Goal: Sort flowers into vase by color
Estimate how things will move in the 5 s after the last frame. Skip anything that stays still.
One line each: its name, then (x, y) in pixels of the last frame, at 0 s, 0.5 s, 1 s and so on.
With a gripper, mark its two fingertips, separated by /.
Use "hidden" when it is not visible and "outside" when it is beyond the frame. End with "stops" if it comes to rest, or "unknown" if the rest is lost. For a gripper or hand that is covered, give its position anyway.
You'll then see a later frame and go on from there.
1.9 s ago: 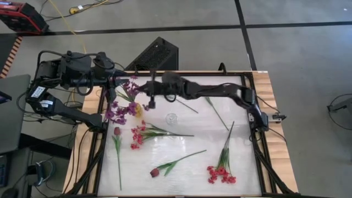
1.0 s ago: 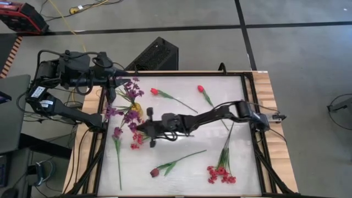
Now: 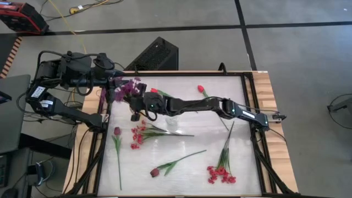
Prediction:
dark purple tulip: (174, 164) (174, 164) (174, 164) (174, 164) (174, 164) (174, 164) (174, 164) (164, 166) (154, 169) (144, 167) (138, 153)
robot's left gripper: (127, 75)/(129, 81) (127, 77)/(128, 82) (132, 103)/(131, 108) (135, 143)/(131, 149) (141, 164)/(139, 169) (148, 168)/(146, 173) (155, 170)/(153, 175) (150, 162)/(148, 167) (148, 157)/(146, 163) (149, 152)/(148, 157) (149, 149)/(148, 155)
robot's right gripper: (125, 97)/(125, 97) (153, 114)/(153, 114) (175, 124)/(175, 124) (177, 146)/(177, 145) (183, 158)/(183, 157) (183, 161)/(182, 155) (188, 161)/(187, 158) (186, 166)/(186, 166) (169, 168)/(169, 168) (154, 163)/(154, 163) (149, 150)/(149, 150)

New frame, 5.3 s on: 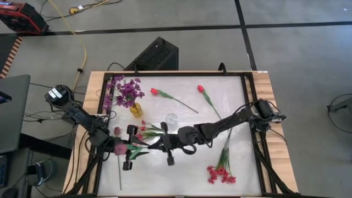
purple flower bunch: (131, 95) (131, 95) (131, 95) (131, 95) (131, 95) (131, 95) (131, 94) (132, 94) (132, 94) (138, 92) (145, 91)
purple flower bunch: (120, 95) (120, 95) (120, 95) (120, 95) (120, 95) (120, 95) (121, 95) (122, 96) (123, 96) (129, 98) (135, 99)
yellow glass vase: (136, 110) (136, 110) (136, 110) (136, 110) (136, 110) (136, 110) (136, 110) (137, 110) (137, 110) (142, 109) (147, 109)
dark purple tulip: (136, 148) (134, 146) (132, 132) (130, 119) (132, 113) (136, 110) (137, 108) (137, 105) (137, 103) (142, 104) (146, 106)
robot's left gripper: (149, 146)/(149, 153) (149, 146)/(149, 146) (138, 124)/(138, 124) (137, 109)/(137, 109) (138, 104)/(138, 104) (137, 104)/(137, 104) (138, 104)/(138, 104) (138, 102)/(138, 102) (137, 102)/(137, 102) (138, 105)/(138, 105) (138, 105)/(141, 110)
robot's right gripper: (149, 148)/(149, 148) (149, 149)/(148, 147) (155, 146)/(154, 138) (157, 143)/(156, 135) (157, 140)/(156, 132) (157, 140)/(156, 132) (157, 141)/(156, 133) (157, 141)/(156, 134) (158, 146)/(157, 138) (159, 149)/(158, 141) (160, 148)/(158, 141)

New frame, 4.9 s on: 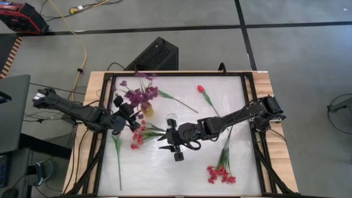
dark purple tulip: (118, 153) (118, 153) (118, 153) (118, 153) (118, 153) (118, 153) (122, 144) (126, 135) (143, 137) (157, 126) (141, 71)
robot's left gripper: (139, 105)/(141, 110) (137, 117)/(138, 124) (122, 139)/(124, 144) (119, 150)/(123, 155) (116, 156)/(121, 159) (117, 157)/(123, 159) (123, 158)/(123, 158) (121, 138)/(121, 139) (139, 157)/(139, 157) (155, 133)/(155, 133) (141, 73)/(141, 73)
robot's right gripper: (160, 148)/(158, 141) (160, 148)/(158, 141) (161, 149)/(160, 141) (165, 153)/(164, 146) (174, 168)/(172, 161) (178, 177)/(175, 169) (179, 176)/(176, 169) (182, 177)/(180, 170) (181, 173)/(178, 166) (184, 161)/(182, 154) (186, 149)/(184, 142)

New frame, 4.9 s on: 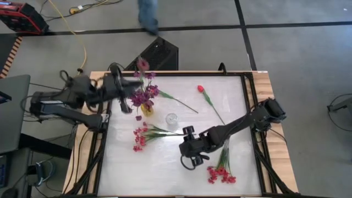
dark purple tulip: (141, 79) (140, 60) (140, 64) (142, 70) (144, 75) (144, 79) (134, 79) (124, 79) (126, 80) stops
robot's left gripper: (143, 82)/(143, 82) (143, 62)/(143, 62) (140, 71)/(140, 71) (144, 78)/(144, 78) (145, 82)/(145, 82) (144, 85)/(144, 85) (135, 84)/(135, 84) (128, 83)/(128, 83) (132, 85)/(132, 85) stops
robot's right gripper: (185, 151)/(183, 145) (189, 143)/(187, 137) (193, 129)/(192, 124) (194, 128)/(193, 123) (194, 128)/(193, 123) (194, 128)/(193, 123) (192, 128)/(192, 123) stops

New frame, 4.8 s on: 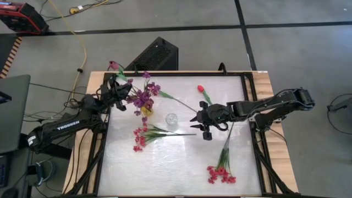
dark purple tulip: (149, 105) (150, 105) (151, 104) (152, 103) (152, 102) stops
dark purple tulip: (127, 81) (129, 82) (133, 84) (135, 88) (136, 89) (139, 90) (135, 88) (140, 92) stops
robot's left gripper: (132, 85)/(132, 85) (134, 86)/(134, 86) (137, 90)/(137, 90) (140, 93)/(140, 93) (141, 94)/(141, 94) (144, 96)/(144, 96) (141, 92)/(142, 95) (134, 90)/(136, 94) (120, 72)/(124, 75) (117, 65)/(121, 69) (135, 100)/(132, 106)
robot's right gripper: (191, 127)/(190, 122) (190, 127)/(190, 121) (185, 128)/(185, 123) (184, 127)/(183, 122) (184, 127)/(183, 122) (184, 127)/(184, 122) (184, 128)/(184, 123) (185, 128)/(184, 123) (192, 122)/(192, 117) (194, 117)/(195, 113) (205, 131)/(205, 127)

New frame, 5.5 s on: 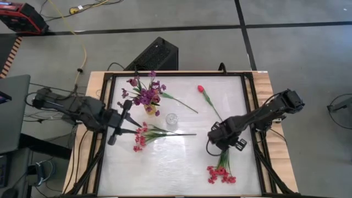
red flower bunch: (223, 161) (223, 161) (211, 158) (197, 154) (195, 122) (176, 116) (172, 113) (175, 106) (180, 104) (180, 110) (180, 116)
robot's left gripper: (142, 127)/(140, 132) (141, 132)/(139, 137) (141, 130)/(140, 135) (139, 130)/(138, 134) (142, 134)/(140, 138) (141, 136)/(140, 141) (141, 137)/(140, 141) (141, 136)/(140, 140) (141, 136)/(140, 140) (144, 139)/(143, 143) (144, 143)/(143, 147)
robot's right gripper: (229, 141)/(225, 138) (235, 140)/(228, 136) (230, 144)/(230, 144) (201, 144)/(201, 144) (179, 119)/(179, 119) (171, 115)/(171, 115) (172, 115)/(172, 115) (174, 114)/(174, 111) (185, 124)/(184, 115) (194, 139)/(193, 130) (190, 147)/(189, 137)

